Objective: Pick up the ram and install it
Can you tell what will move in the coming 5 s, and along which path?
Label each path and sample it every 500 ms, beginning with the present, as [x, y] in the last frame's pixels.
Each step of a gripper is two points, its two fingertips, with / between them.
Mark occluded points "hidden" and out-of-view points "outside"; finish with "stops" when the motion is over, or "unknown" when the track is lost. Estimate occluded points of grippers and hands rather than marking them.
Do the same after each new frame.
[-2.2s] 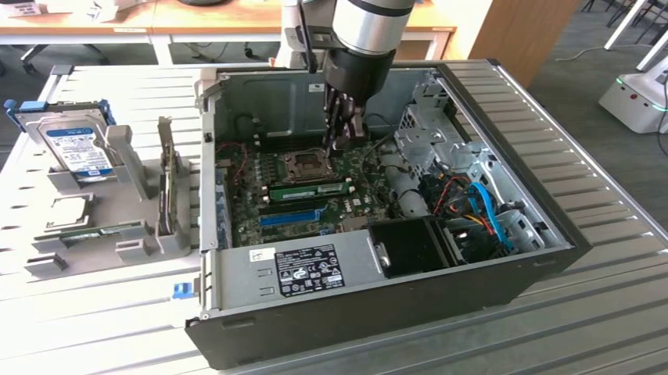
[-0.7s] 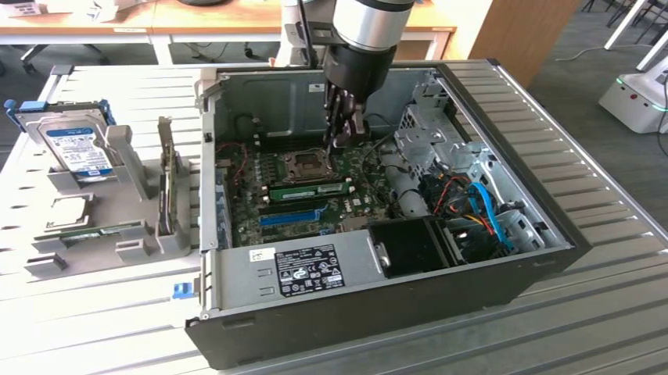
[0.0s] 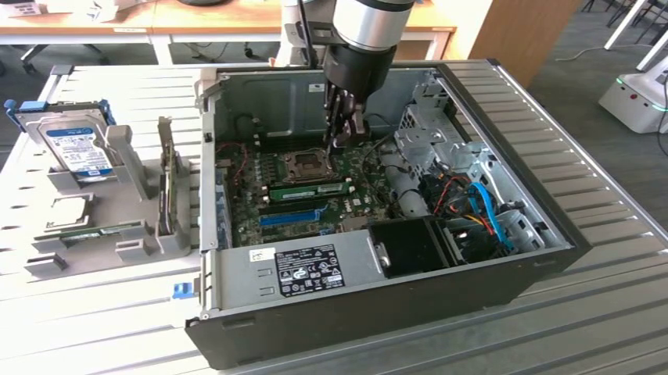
black robot gripper: [330, 152]/[329, 147] [330, 151]/[329, 147] [330, 151]/[329, 147] [330, 150]/[329, 147] [330, 150]/[329, 147] [331, 150]/[330, 147] [332, 150]/[331, 147] [334, 150]/[333, 147] [339, 149]/[338, 146] [348, 148]/[347, 145] [353, 147]/[352, 144]

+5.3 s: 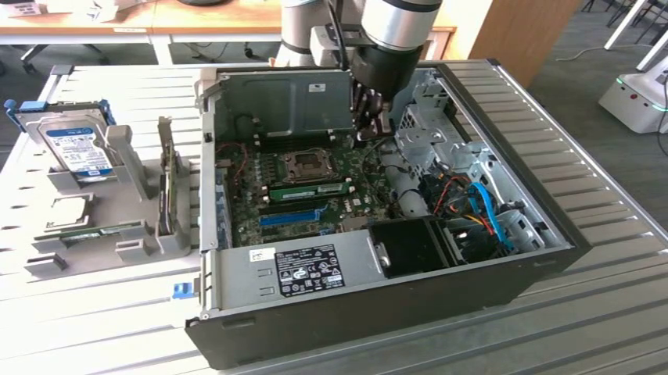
black robot gripper: [356, 147]/[355, 144] [356, 148]/[355, 145] [355, 152]/[354, 149] [355, 157]/[354, 154] [354, 160]/[353, 157] [354, 164]/[353, 161] [353, 168]/[352, 165] [352, 172]/[351, 169] [351, 175]/[350, 172] stops

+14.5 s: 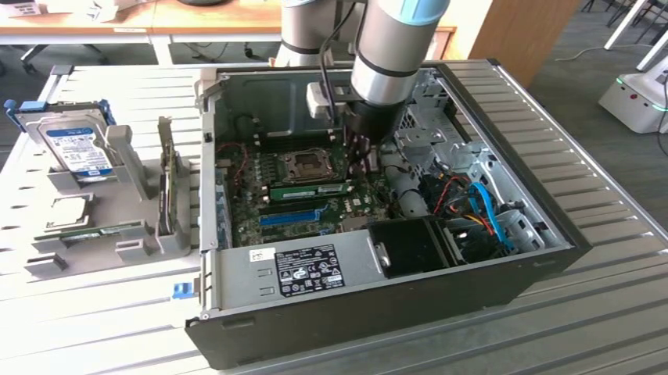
black robot gripper: [350, 179]/[349, 176] [350, 178]/[349, 175] [349, 177]/[348, 174] [349, 177]/[348, 174] [344, 178]/[343, 175] [338, 178]/[337, 175] [330, 179]/[329, 176] [322, 180]/[321, 177] [314, 181]/[313, 178] [307, 181]/[306, 178] [301, 182]/[300, 179]

